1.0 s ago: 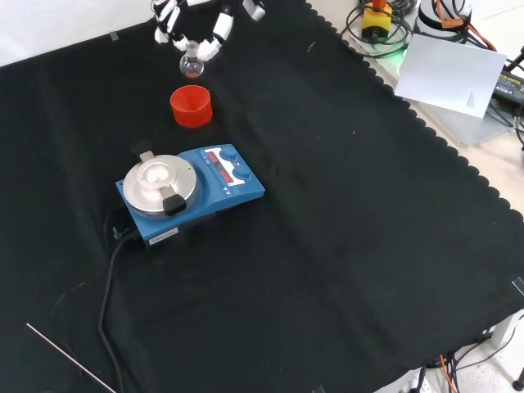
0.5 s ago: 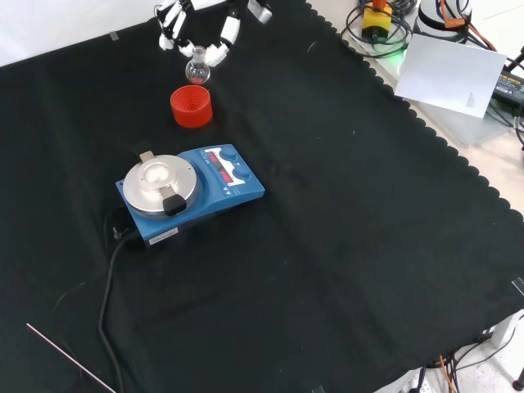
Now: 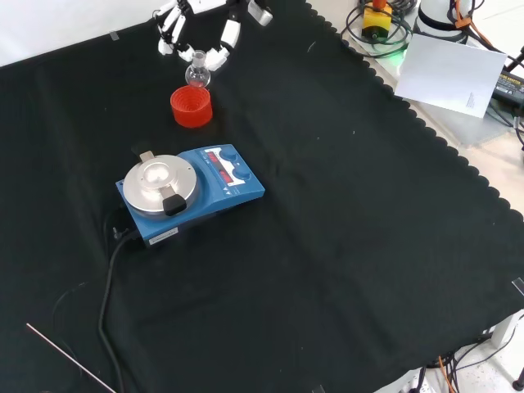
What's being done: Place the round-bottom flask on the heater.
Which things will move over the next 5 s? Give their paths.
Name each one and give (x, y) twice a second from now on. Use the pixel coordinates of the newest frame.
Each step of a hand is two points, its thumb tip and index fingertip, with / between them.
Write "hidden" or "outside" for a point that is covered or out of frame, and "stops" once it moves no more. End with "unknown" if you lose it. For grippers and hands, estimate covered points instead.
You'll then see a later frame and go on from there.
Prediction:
glass round-bottom flask: (197, 72) (184, 90) (174, 112) (168, 130) (165, 142) (162, 154) (158, 160) (156, 166) stops
white robot hand: (210, 65)/(192, 57) (196, 82)/(177, 75) (185, 103)/(166, 97) (180, 120)/(160, 115) (176, 133)/(156, 129) (172, 144)/(152, 141) (168, 150)/(149, 147) (167, 156)/(147, 154) (166, 155)/(144, 153) (166, 149)/(127, 149) (165, 144)/(110, 144)

